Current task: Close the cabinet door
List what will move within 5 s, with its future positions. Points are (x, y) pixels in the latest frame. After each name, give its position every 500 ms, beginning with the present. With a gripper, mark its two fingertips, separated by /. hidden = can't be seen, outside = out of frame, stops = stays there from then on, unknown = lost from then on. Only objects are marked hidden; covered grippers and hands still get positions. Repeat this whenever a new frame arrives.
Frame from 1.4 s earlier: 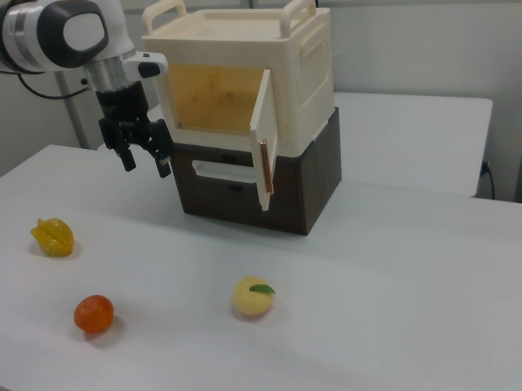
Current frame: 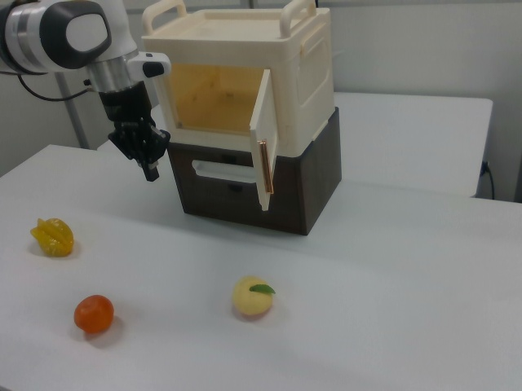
cream cabinet door with copper handle: (264, 137) (264, 137) (264, 137) (264, 137) (263, 137) (255, 136) (237, 124) (219, 112) (217, 106) (221, 103) (221, 103)
gripper: (155, 179)/(154, 179) (169, 151)/(169, 151) (199, 89)/(199, 89) (269, 67)/(269, 67) (292, 98)/(292, 98) (263, 104)/(262, 104) (220, 98)/(219, 97) (198, 86)/(198, 86) (212, 83)/(211, 83) (215, 78)/(215, 78) (215, 79)/(215, 79)

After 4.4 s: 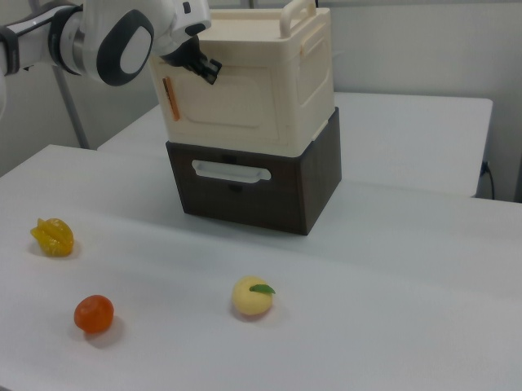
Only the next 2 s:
gripper: (214, 79)/(213, 79) (215, 78)/(215, 78) (208, 112)/(207, 112) (157, 152)/(157, 151) (143, 167)/(139, 167)

